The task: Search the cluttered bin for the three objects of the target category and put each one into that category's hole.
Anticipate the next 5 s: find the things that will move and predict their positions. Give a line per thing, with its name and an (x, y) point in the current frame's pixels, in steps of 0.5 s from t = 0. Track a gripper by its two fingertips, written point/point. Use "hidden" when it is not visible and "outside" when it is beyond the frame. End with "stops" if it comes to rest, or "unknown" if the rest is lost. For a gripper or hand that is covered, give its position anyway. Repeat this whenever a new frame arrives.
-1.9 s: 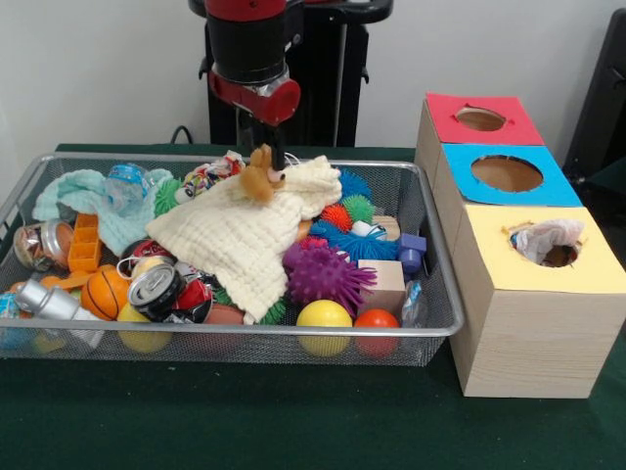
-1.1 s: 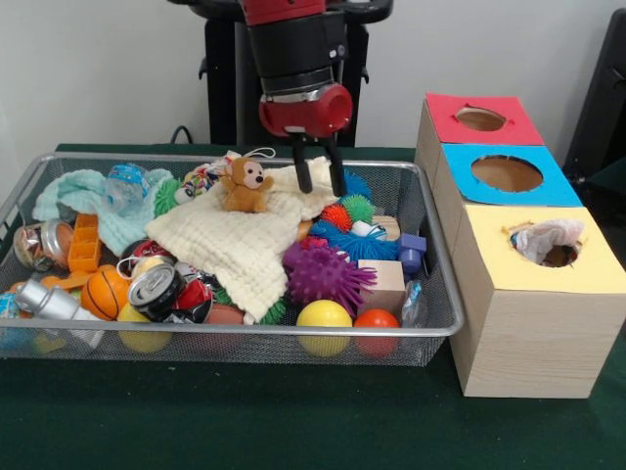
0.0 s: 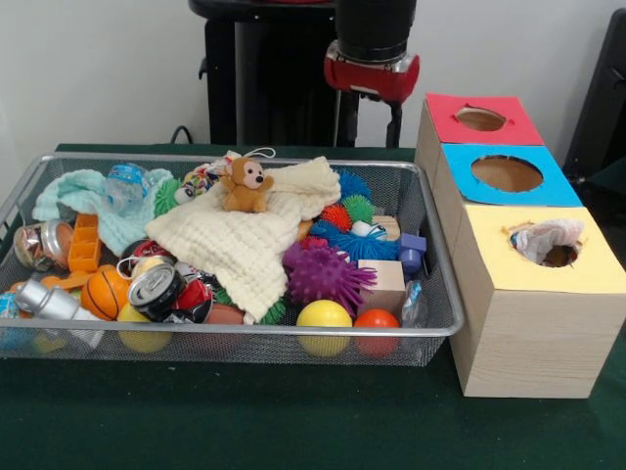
multicolored crumpled paper: (213, 174) (213, 174) (213, 174) (213, 174) (213, 174) (213, 174) (214, 175) (217, 175) (219, 175) (222, 172) (225, 168)
gripper: (383, 150)/(352, 144) (331, 149)/(299, 139) (287, 150)/(255, 138) (258, 152)/(227, 139) (210, 157)/(182, 142) (186, 167)/(161, 153) (187, 196)/(164, 182) (200, 204)/(177, 191) (204, 205)/(181, 192) (212, 199)/(189, 187) (217, 190)/(194, 178)

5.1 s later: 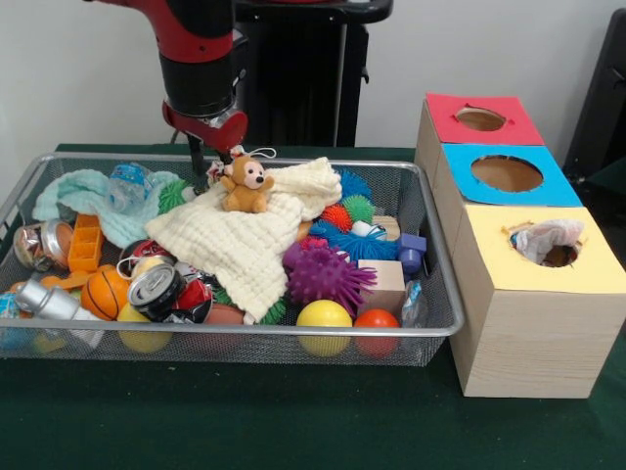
multicolored crumpled paper: (226, 167) (230, 168) (236, 170) (243, 168) (250, 170) (256, 174) (259, 174) (270, 158) (268, 107) (267, 77) (281, 89)
gripper: (221, 190)/(198, 179) (219, 189)/(209, 185) (228, 190)/(218, 185) (253, 185)/(228, 176) (262, 188)/(238, 178) (268, 191)/(243, 182) (263, 189)/(249, 184) (273, 172)/(259, 166) (270, 108)/(255, 102) (267, 87)/(251, 81) (285, 112)/(267, 109)

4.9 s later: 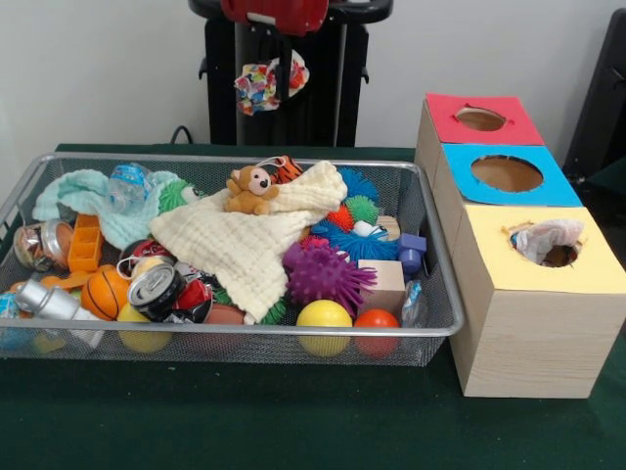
multicolored crumpled paper: (271, 82) (326, 114) (439, 143) (534, 181) (564, 220) (552, 239) (541, 242) (538, 242) (533, 240) (536, 239) (542, 242)
white crumpled paper: (547, 239) (547, 239) (547, 239) (547, 239) (542, 248) (536, 254) hidden hidden (553, 256) (553, 256) hidden
gripper: (274, 99)/(257, 94) (321, 124)/(301, 123) (422, 151)/(401, 151) (542, 189)/(519, 189) (584, 225)/(560, 225) (567, 254)/(543, 253) (560, 262)/(526, 258) (546, 244)/(503, 237) (533, 243)/(489, 234) (533, 243)/(489, 234) (541, 208)/(498, 200)

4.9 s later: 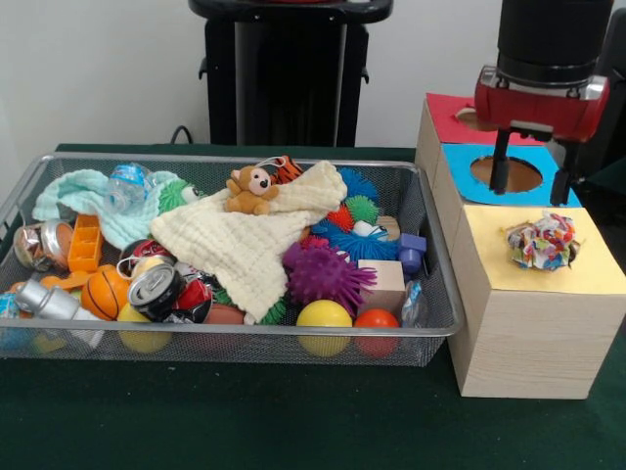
gripper: (541, 208)/(498, 200) (561, 170)/(515, 164) (550, 167)/(535, 165) (547, 177)/(531, 175) (511, 192)/(496, 189) (510, 200)/(496, 198) (528, 211)/(514, 209) (549, 228)/(535, 227) (542, 241)/(528, 239) (545, 245)/(532, 243) (540, 252)/(527, 250)

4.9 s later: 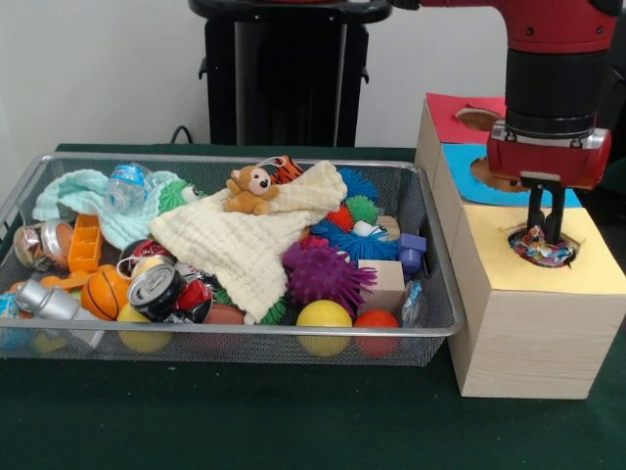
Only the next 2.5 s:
gripper: (542, 249)/(529, 247) (536, 258)/(523, 255) (549, 212)/(535, 210) (545, 173)/(532, 171) (538, 172)/(525, 169) (520, 150)/(506, 147)

